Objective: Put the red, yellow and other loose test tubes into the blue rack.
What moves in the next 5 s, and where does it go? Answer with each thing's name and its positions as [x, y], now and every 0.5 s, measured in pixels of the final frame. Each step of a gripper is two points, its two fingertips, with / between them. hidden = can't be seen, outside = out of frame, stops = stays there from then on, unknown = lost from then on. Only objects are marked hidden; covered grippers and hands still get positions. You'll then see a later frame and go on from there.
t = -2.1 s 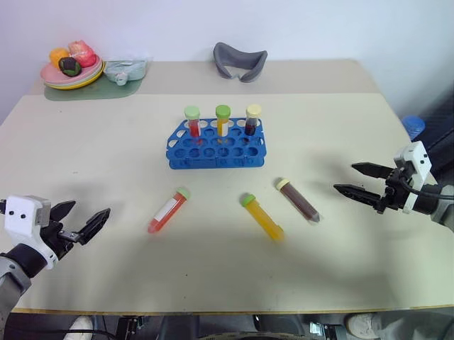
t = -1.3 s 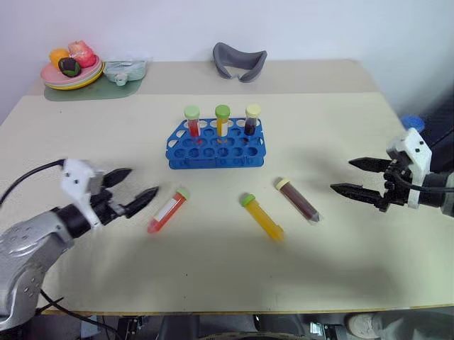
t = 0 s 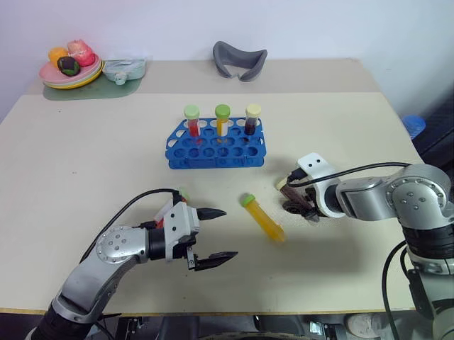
dark brown test tube with cream cap: [298, 200] [286, 182] [269, 157] [252, 131] [252, 128] [251, 127] [251, 127] [251, 127] [252, 127] [254, 127] [250, 132]
left gripper: [226, 213]/[238, 252] [218, 202]/[234, 236] [204, 186]/[227, 213] [191, 170]/[219, 189] [193, 168]/[221, 188] [196, 170]/[223, 189] [196, 167]/[224, 186] [197, 166]/[224, 185] [198, 166]/[225, 185] [198, 166]/[225, 186] [197, 169]/[225, 189]
right gripper: [283, 206]/[304, 190] [277, 183]/[291, 175] [259, 155]/[275, 149] [242, 128]/[259, 124] [242, 124]/[259, 120] [236, 126]/[260, 117] [238, 119]/[269, 109] [238, 131]/[267, 121] [238, 130]/[261, 117] [244, 130]/[262, 118] [241, 134]/[259, 129]

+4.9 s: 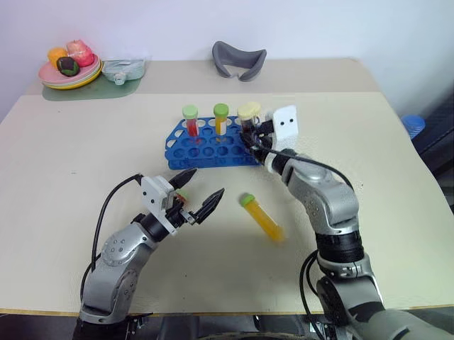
dark brown test tube with cream cap: [250, 131] [254, 140] stops
yellow test tube with green cap: [263, 217] [263, 217] [263, 217] [263, 218] [264, 217] [268, 214] [272, 210] [265, 194] [231, 130] [211, 120] [218, 127]
left gripper: [197, 169]/[225, 188] [196, 170]/[223, 190] [184, 167]/[211, 187] [183, 176]/[204, 202] [190, 189]/[208, 219] [197, 203]/[211, 237] [204, 218]/[215, 256] [199, 209]/[213, 243] [175, 189]/[197, 215] [157, 161]/[186, 176] [160, 165]/[189, 179]
right gripper: [240, 133]/[258, 128] [243, 137]/[264, 135] [263, 154]/[281, 142] [247, 210]/[264, 187] [247, 223]/[263, 201] [257, 220]/[270, 202] [267, 216]/[278, 203] [260, 200]/[272, 187] [221, 136]/[240, 124] [201, 122]/[217, 115] [209, 130]/[224, 124]

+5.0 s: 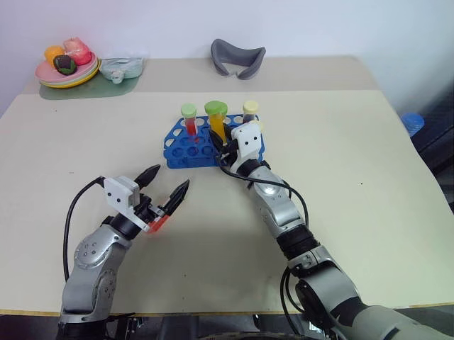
dark brown test tube with cream cap: [253, 142] [251, 141] [253, 137] [254, 137] [254, 137] [254, 137] [254, 137] [257, 137] [264, 138] stops
yellow test tube with green cap: [218, 127] [216, 128] [223, 142] [223, 142] [223, 142] [223, 142] [223, 142] [226, 143] [232, 144] stops
red test tube with light green cap: [168, 210] [163, 211] [163, 211] [163, 211] [164, 215] [153, 208] [149, 205] [149, 201] [144, 113] [202, 133] [203, 133]
blue test tube rack: [214, 142] [212, 142] [214, 144] [214, 144] [214, 144] [214, 144] [214, 144] [216, 144] [223, 144] stops
left gripper: [160, 165]/[189, 179] [165, 164]/[194, 179] [168, 164]/[196, 179] [148, 165]/[177, 179] [157, 186]/[179, 205] [156, 192]/[175, 214] [143, 193]/[157, 208] [143, 188]/[157, 203] [136, 113]/[155, 115] [194, 132]/[212, 136] [194, 130]/[212, 133]
right gripper: [209, 130]/[224, 124] [207, 131]/[222, 125] [201, 123]/[231, 106] [212, 147]/[235, 110] [219, 202]/[228, 157] [219, 213]/[226, 166] [219, 215]/[226, 169] [219, 217]/[226, 171] [237, 203]/[253, 172] [244, 196]/[263, 172] [244, 195]/[264, 172]

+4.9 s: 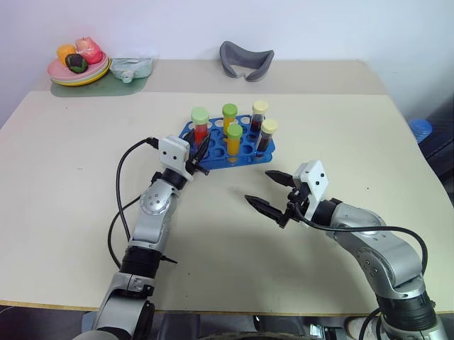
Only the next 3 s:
red test tube with light green cap: [201, 132] [206, 135] [203, 134] [204, 134] [204, 135] [201, 141] [199, 146]
left gripper: [193, 130]/[211, 132] [198, 132]/[216, 134] [195, 131]/[212, 134] [196, 132]/[214, 133] [196, 132]/[213, 134] [194, 139]/[211, 141] [178, 130]/[203, 140]

